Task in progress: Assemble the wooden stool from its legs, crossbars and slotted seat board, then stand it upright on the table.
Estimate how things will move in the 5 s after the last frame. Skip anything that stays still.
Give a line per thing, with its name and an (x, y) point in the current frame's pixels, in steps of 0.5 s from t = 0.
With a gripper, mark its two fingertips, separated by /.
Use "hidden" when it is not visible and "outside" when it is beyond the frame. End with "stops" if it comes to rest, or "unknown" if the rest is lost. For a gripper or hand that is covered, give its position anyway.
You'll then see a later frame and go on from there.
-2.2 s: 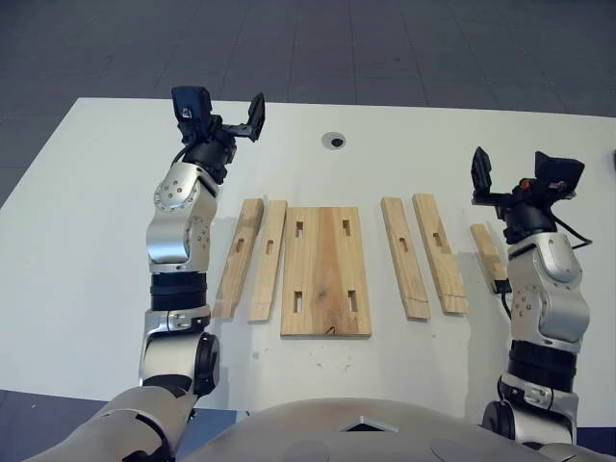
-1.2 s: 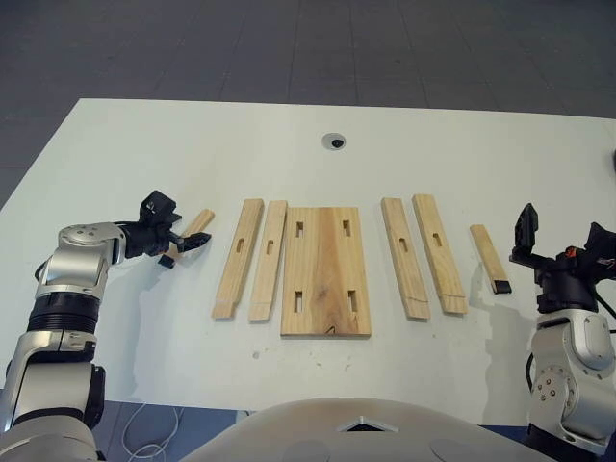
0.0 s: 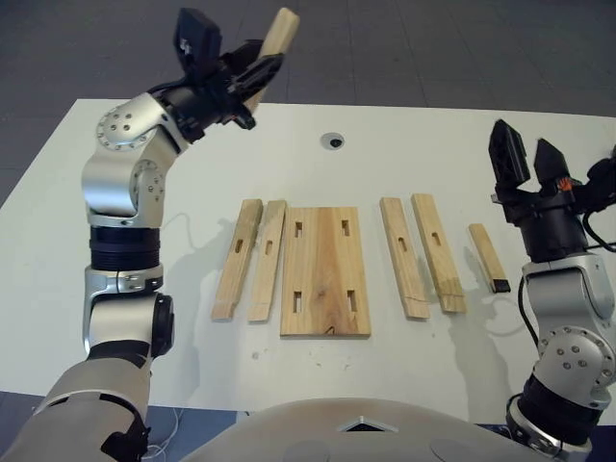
short wooden crossbar with black tip: (267, 63) (370, 141) (371, 150) (377, 157) (397, 179) (420, 204) (429, 218) (422, 220) stops
left gripper: (283, 55)/(266, 41) (387, 139)/(373, 119) (390, 149)/(377, 131) (397, 161)/(386, 141) (365, 135)/(343, 122) (323, 100)/(288, 95) (303, 84)/(259, 83) (310, 90)/(266, 88) (313, 94)/(269, 92) (315, 98)/(271, 95) (316, 101)/(273, 97)
right gripper: (500, 119)/(541, 139) (387, 99)/(400, 104) (392, 108)/(405, 112) (400, 118)/(413, 123) (415, 142)/(429, 146) (433, 169)/(446, 171) (438, 185)/(451, 187) (430, 187)/(443, 189) (427, 188)/(441, 191) (426, 191)/(440, 194) (424, 196)/(438, 199)

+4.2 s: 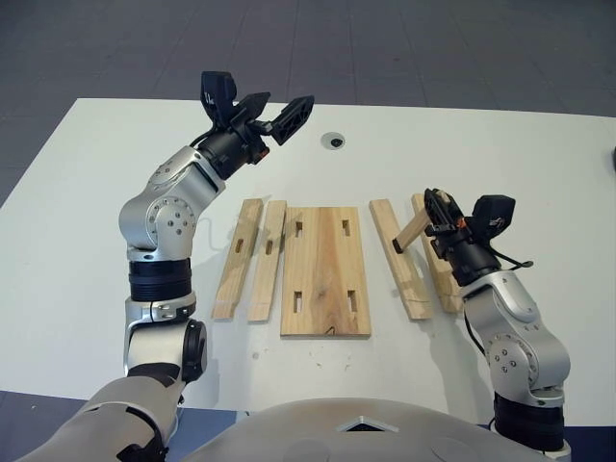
left gripper: (314, 96)/(270, 93) (315, 99)/(272, 96) (317, 102)/(273, 98) (318, 106)/(275, 102) (320, 109)/(277, 105) (322, 109)/(279, 104) (322, 109)/(279, 104) (326, 116)/(283, 111) (328, 119)/(285, 115) (330, 120)/(288, 117) (334, 125)/(291, 120)
right gripper: (427, 189)/(441, 192) (425, 193)/(439, 196) (423, 198)/(438, 200) (425, 175)/(446, 178) (431, 130)/(454, 134) (432, 123)/(443, 125) (425, 137)/(433, 138) (443, 127)/(450, 128) (438, 135)/(446, 136) (423, 148)/(430, 149) (418, 147)/(425, 148)

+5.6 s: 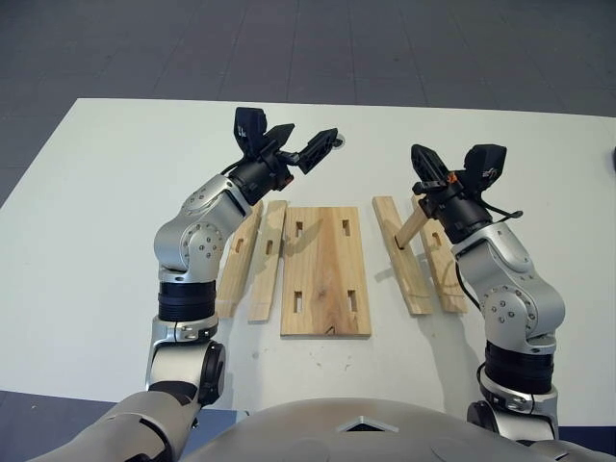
short wooden crossbar with black tip: (414, 225) (417, 224) (350, 248) (353, 251) (355, 253) (372, 208) (395, 123) (357, 154) (345, 161) (356, 105) (282, 49)
slotted wooden stool leg: (402, 255) (402, 255) (389, 254) (390, 253) (392, 251) (405, 204) (421, 116) (377, 137) (362, 141) (334, 114) (245, 57)
left gripper: (338, 129)/(295, 124) (337, 130)/(295, 126) (340, 135)/(296, 130) (338, 137)/(294, 133) (335, 140)/(292, 135) (334, 108)/(303, 117) (341, 40)/(334, 77) (370, 40)/(366, 74) (380, 53)/(377, 73) (335, 41)/(330, 51) (220, 7)/(206, 7)
right gripper: (414, 145)/(421, 147) (428, 113)/(436, 114) (404, 172)/(412, 173) (401, 212)/(413, 210) (397, 251)/(414, 247) (402, 238)/(421, 235) (409, 171)/(427, 172) (375, 195)/(396, 193) (362, 203)/(384, 201) (362, 203)/(387, 196) (363, 220)/(393, 203)

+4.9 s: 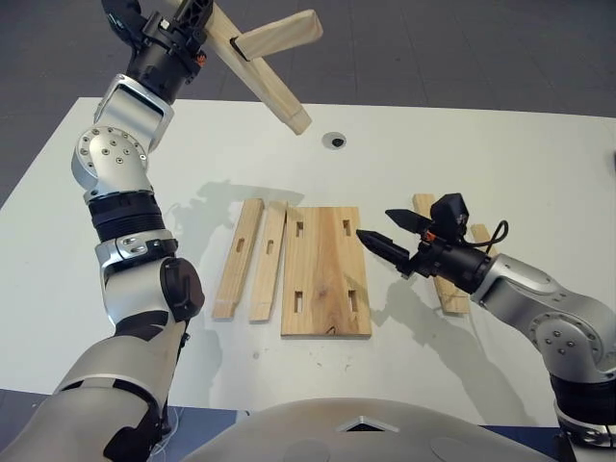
short wooden crossbar with black tip: (276, 36) (306, 104) (326, 158) (321, 266) (342, 221) (333, 173) (324, 124) (317, 104) (313, 106) (313, 114) (318, 120)
slotted wooden stool leg: (243, 51) (257, 82) (289, 129) (303, 222) (315, 178) (299, 146) (284, 115) (273, 101) (269, 102) (269, 108) (274, 108)
slotted wooden stool leg: (440, 253) (440, 253) (440, 253) (440, 253) (438, 253) (428, 255) (419, 256) (419, 256) (423, 254) (425, 255) (433, 257)
wooden seat board with four slots: (325, 270) (325, 270) (326, 271) (328, 262) (333, 224) (329, 218) (324, 211) (322, 209) (321, 209) (320, 211) (338, 224)
left gripper: (210, 0)/(197, 0) (261, 33)/(241, 35) (296, 75)/(280, 77) (322, 182)/(314, 176) (335, 139)/(316, 132) (308, 101)/(289, 99) (280, 64)/(262, 66) (265, 48)/(247, 52) (261, 51)/(244, 55) (264, 59)/(246, 63) (271, 59)/(253, 63)
right gripper: (356, 231)/(385, 212) (390, 178)/(423, 169) (378, 176)/(409, 167) (416, 193)/(452, 190) (407, 201)/(444, 196) (386, 219)/(422, 206) (365, 237)/(400, 216) (369, 233)/(408, 206) (364, 228)/(402, 199) (332, 241)/(360, 213) (348, 237)/(382, 212)

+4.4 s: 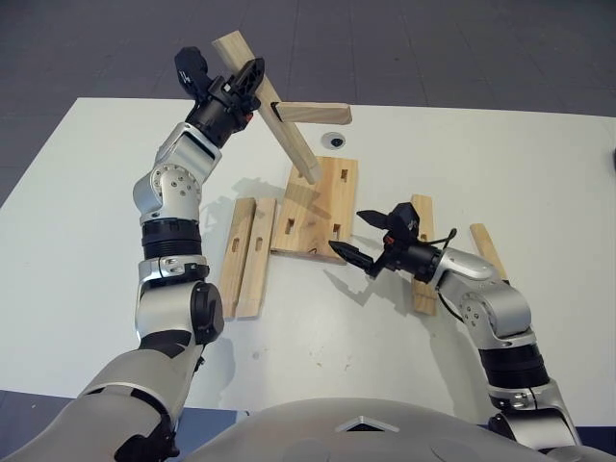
short wooden crossbar with black tip: (312, 113) (317, 119) (321, 125) (326, 131) (332, 162) (339, 194) (350, 214) (347, 222) (341, 227) (339, 227) (303, 205)
short wooden crossbar with black tip: (490, 259) (495, 263) (500, 267) stops
slotted wooden stool leg: (269, 108) (273, 108) (277, 108) (281, 108) (291, 134) (301, 159) (319, 168) (313, 176) (301, 184) (295, 189) (271, 162)
slotted wooden stool leg: (423, 254) (431, 257) (439, 259) (447, 262) stops
wooden seat board with four slots: (317, 209) (334, 221) (352, 234) (370, 246) (369, 246) (369, 245) (369, 244) (366, 240) (360, 236) (356, 233) (341, 223)
left gripper: (263, 59)/(244, 63) (270, 59)/(252, 63) (276, 60)/(259, 64) (283, 61)/(266, 64) (298, 90)/(280, 91) (313, 118)/(294, 117) (339, 135)/(317, 128) (331, 148)/(309, 142) (316, 159)/(294, 156) (309, 165)/(285, 164) outside
right gripper: (328, 242)/(356, 213) (345, 238)/(378, 212) (362, 234)/(399, 211) (378, 230)/(421, 211) (382, 236)/(425, 218) (386, 242)/(430, 226) (386, 242)/(429, 226) (388, 239)/(431, 223) (389, 237)/(434, 221) (391, 236)/(435, 219) (392, 241)/(435, 226)

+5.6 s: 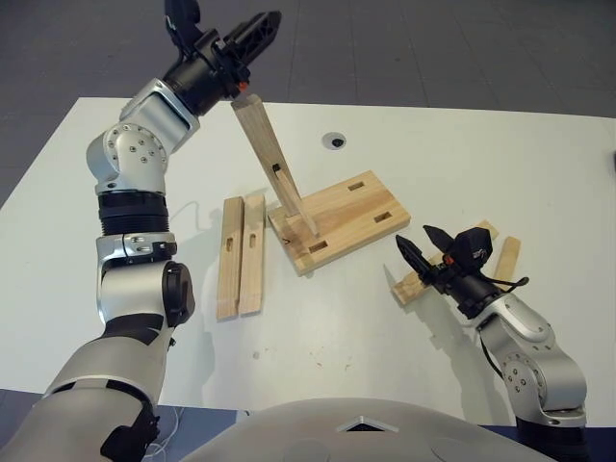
short wooden crossbar with black tip: (295, 200) (299, 200) (300, 202) (306, 206) (333, 223) (360, 240) (382, 253) stops
slotted wooden stool leg: (268, 157) (271, 155) (269, 157) (272, 164) (291, 192) (311, 219) (326, 241) stops
slotted wooden stool leg: (446, 262) (446, 262) (446, 262) (446, 262) (449, 262) (451, 262) (453, 262) (465, 262) (480, 261) stops
wooden seat board with four slots: (339, 221) (339, 221) (339, 220) (340, 221) (347, 228) (354, 236) (359, 242) stops
left gripper: (280, 13)/(264, 13) outside outside (270, 22)/(252, 23) (302, 79)/(278, 69) (334, 136)/(305, 115) (360, 185)/(332, 150) (353, 210)/(339, 164) (319, 185)/(294, 148) (234, 130)/(181, 117) (232, 238)/(179, 229)
right gripper: (396, 235)/(423, 225) (388, 237)/(429, 222) (387, 236)/(430, 222) (389, 237)/(432, 222) (397, 245)/(440, 226) (405, 253)/(449, 231) (412, 261)/(457, 236) (428, 266)/(473, 236) (445, 249)/(497, 218) (481, 228)/(547, 213) (510, 253)/(582, 249)

